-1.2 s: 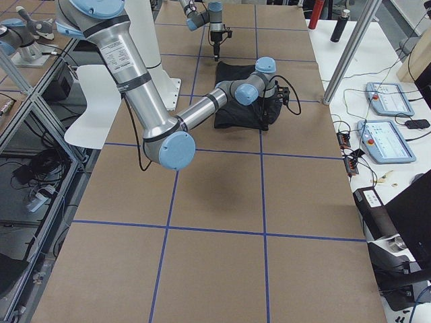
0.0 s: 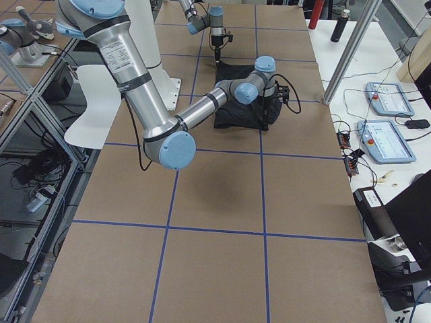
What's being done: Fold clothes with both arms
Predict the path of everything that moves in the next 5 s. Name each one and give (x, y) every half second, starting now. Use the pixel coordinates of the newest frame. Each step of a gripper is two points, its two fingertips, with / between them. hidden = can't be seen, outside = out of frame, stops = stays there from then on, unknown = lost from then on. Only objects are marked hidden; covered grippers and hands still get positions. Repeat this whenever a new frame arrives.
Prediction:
black t-shirt: (244, 96) (249, 95) (253, 94) (257, 93) (271, 86) (274, 83) stops
robot's left gripper: (218, 66)/(218, 67) (221, 65)/(221, 65) (232, 60)/(232, 60) (259, 60)/(259, 61) (286, 59)/(286, 59) (297, 52)/(297, 54) (297, 42)/(293, 48) (290, 40)/(286, 46) stops
robot's right gripper: (265, 112)/(265, 125) (265, 112)/(265, 125) (265, 112)/(265, 125) (265, 112)/(265, 125) (265, 112)/(265, 125) (265, 112)/(265, 125) (267, 108)/(267, 120) (270, 100)/(268, 112) (263, 97)/(258, 108) (256, 99)/(250, 110) (253, 100)/(248, 109)

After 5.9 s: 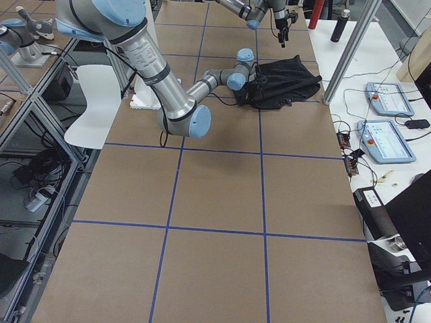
black t-shirt: (275, 83) (262, 87) (252, 90) (249, 91) (246, 91) (246, 91) (246, 91) (246, 91) (246, 91) (243, 93) (240, 95)
robot's right gripper: (252, 102)/(252, 103) (234, 95)/(233, 95) (214, 94)/(214, 95) (217, 94)/(215, 98) (221, 84)/(221, 94) (215, 84)/(218, 92) (212, 89)/(214, 93) (215, 91)/(215, 91) (213, 92)/(213, 92) (205, 104)/(205, 104) (204, 103)/(205, 106)

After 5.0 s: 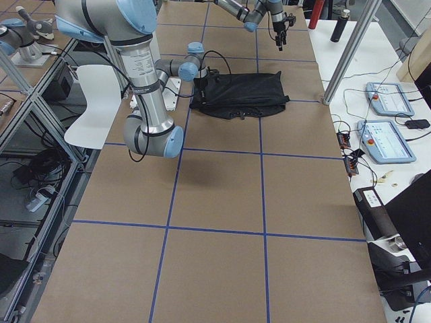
robot's left gripper: (284, 46)/(280, 52) (282, 49)/(279, 54) (263, 57)/(262, 60) (233, 64)/(233, 65) (207, 68)/(210, 67) (202, 72)/(207, 71) (201, 74)/(206, 73) (195, 76)/(199, 75) stops
robot's right gripper: (204, 103)/(205, 106) (216, 95)/(216, 105) (222, 94)/(216, 105) (222, 93)/(214, 104) stops

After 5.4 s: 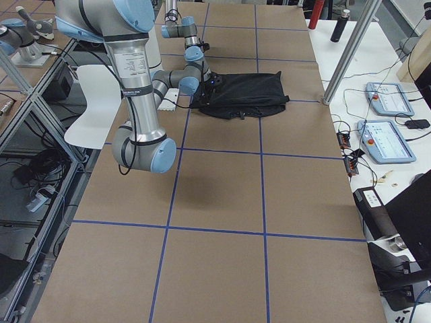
robot's left gripper: (197, 77)/(199, 77) (198, 77)/(199, 77) (199, 77)/(199, 76) (199, 76)/(199, 76) (199, 76)/(199, 76) (199, 77)/(199, 76) (199, 76)/(199, 76) (199, 76)/(199, 76) (198, 76)/(199, 76) (193, 68)/(193, 68) (187, 52)/(187, 52)
robot's right gripper: (219, 93)/(211, 105) (217, 94)/(209, 106) (209, 100)/(202, 112) (208, 101)/(200, 113) (208, 103)/(202, 113) (208, 105)/(203, 114) (208, 105)/(203, 114) (207, 108)/(205, 111) (206, 108)/(206, 108) (199, 102)/(199, 102) (184, 91)/(183, 91)

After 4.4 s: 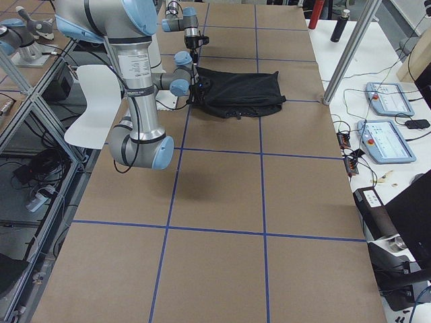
black t-shirt: (236, 93) (233, 93) (231, 94) (228, 94) (232, 95) (235, 96) (239, 96) (243, 97) (245, 97) stops
robot's left gripper: (194, 70)/(194, 70) (187, 54)/(187, 53) (198, 55)/(198, 55) (215, 59)/(216, 59) (230, 64)/(231, 64) (241, 68)/(241, 68) (247, 72)/(247, 72) (250, 73)/(251, 73) (253, 71)/(253, 72) (255, 67)/(257, 69) (256, 60)/(258, 63)
robot's right gripper: (201, 103)/(201, 103) (184, 92)/(184, 93) (198, 86)/(198, 87) (221, 90)/(220, 91) (234, 95)/(234, 95) (244, 97)/(244, 98) (253, 100)/(253, 100) (259, 102)/(258, 102) (262, 105)/(261, 106) (267, 96)/(264, 102) (254, 81)/(249, 91)

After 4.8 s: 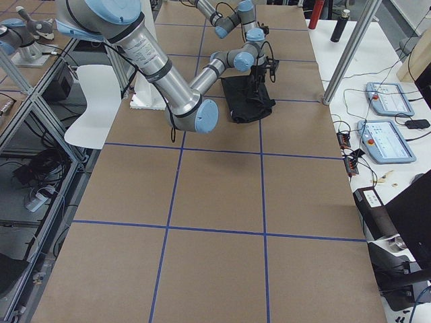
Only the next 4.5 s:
robot's left gripper: (256, 61)/(257, 64) (257, 58)/(258, 61) (257, 57)/(258, 60) (257, 57)/(258, 60) (256, 55)/(256, 58) (254, 54)/(254, 56) (254, 53)/(254, 56) (260, 44)/(257, 49) (262, 22)/(257, 29) (250, 7)/(249, 13)
robot's right gripper: (262, 84)/(257, 94) (235, 82)/(233, 87) (235, 90)/(235, 90) (247, 95)/(247, 95) (265, 92)/(265, 92) (278, 95)/(278, 95) (282, 91)/(282, 91) (275, 102)/(275, 112) (260, 135)/(263, 149) (248, 169)/(252, 186)

